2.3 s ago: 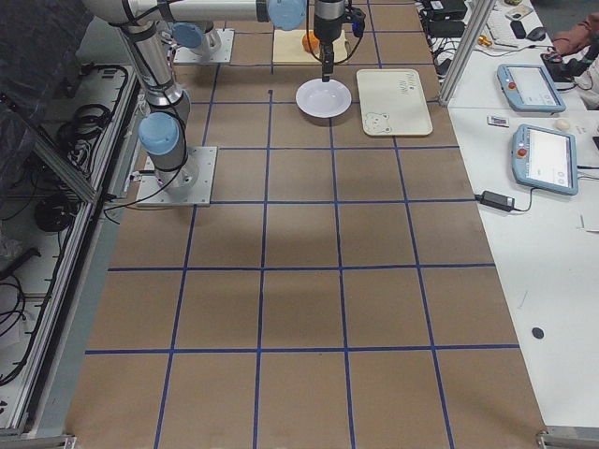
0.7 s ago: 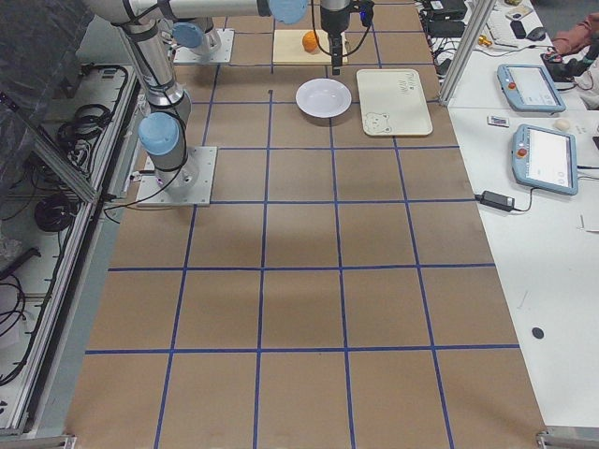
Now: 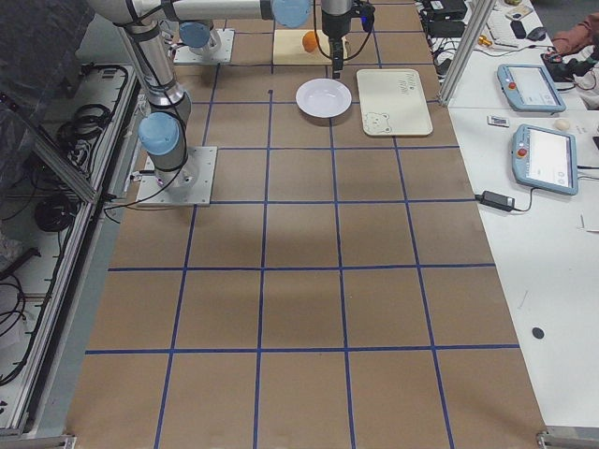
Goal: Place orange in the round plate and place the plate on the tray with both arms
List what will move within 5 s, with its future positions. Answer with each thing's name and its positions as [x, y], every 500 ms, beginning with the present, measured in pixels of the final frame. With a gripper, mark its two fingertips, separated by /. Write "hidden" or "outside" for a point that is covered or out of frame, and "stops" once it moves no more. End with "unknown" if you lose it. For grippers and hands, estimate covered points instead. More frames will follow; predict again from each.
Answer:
orange: [311, 41] [311, 41] [311, 41] [311, 42] [316, 48] [323, 60] [320, 81] [320, 93] [321, 94] hidden hidden
robot's left gripper: outside/[314, 3] [306, 17]/[313, 29] [308, 33]/[314, 44] [310, 38]/[315, 47] [320, 40]/[324, 47] [324, 59]/[330, 65] [322, 82]/[328, 88] [321, 88]/[328, 95] [326, 57]/[333, 65] [308, 3]/[311, 14] outside
robot's right gripper: [333, 60]/[336, 79] [333, 62]/[336, 81] [333, 63]/[336, 81] [333, 63]/[335, 82] [333, 63]/[335, 82] [332, 63]/[334, 82] [331, 64]/[334, 83] [331, 65]/[334, 84] [341, 65]/[342, 86] [347, 78]/[345, 101] [333, 91]/[331, 115]

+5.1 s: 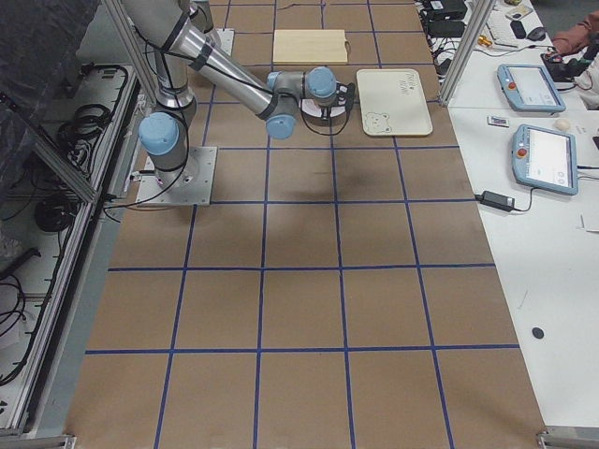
orange: hidden hidden hidden [321, 94] [321, 94] [321, 93] [321, 90] [325, 85] [334, 76] [342, 68] [374, 68]
white round plate: [324, 97] [324, 97] [324, 97] [324, 97] [324, 97] [324, 96] [324, 94] [328, 90] [336, 83] [345, 76] [377, 77]
robot's right gripper: [329, 94]/[327, 118] [322, 91]/[320, 115] [318, 94]/[317, 118] [318, 97]/[317, 120] [317, 99]/[317, 122] [315, 96]/[314, 117] [315, 100]/[314, 111] [316, 103]/[316, 106] [320, 100]/[319, 102] [334, 85]/[333, 87] [370, 78]/[369, 80]

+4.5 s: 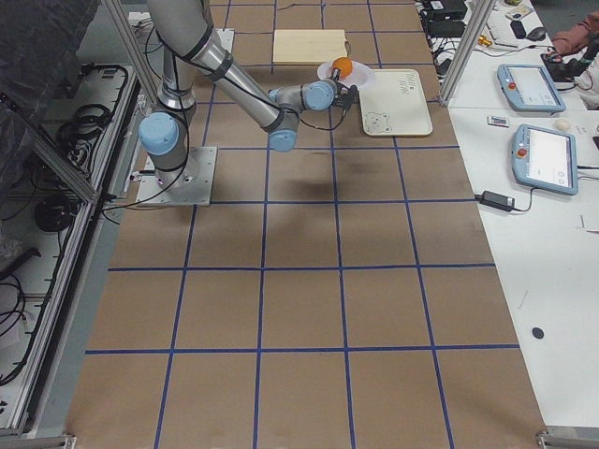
orange: [343, 67] [376, 68] [398, 71] [397, 78] [391, 82] [384, 85] stops
white round plate: [345, 76] [379, 77] [402, 80] [401, 87] [395, 89] [389, 92] stops
robot's left gripper: outside outside outside outside outside outside outside outside outside [346, 9]/[347, 20] [370, 37]/[370, 49]
robot's right gripper: [335, 84]/[334, 86] [372, 78]/[371, 80] [393, 89]/[391, 92] [389, 94]/[388, 96] [382, 95]/[381, 98] [382, 93]/[378, 101] [402, 80]/[393, 103] [396, 76]/[390, 101] [357, 56]/[353, 76] [335, 47]/[333, 64] [339, 49]/[341, 67]

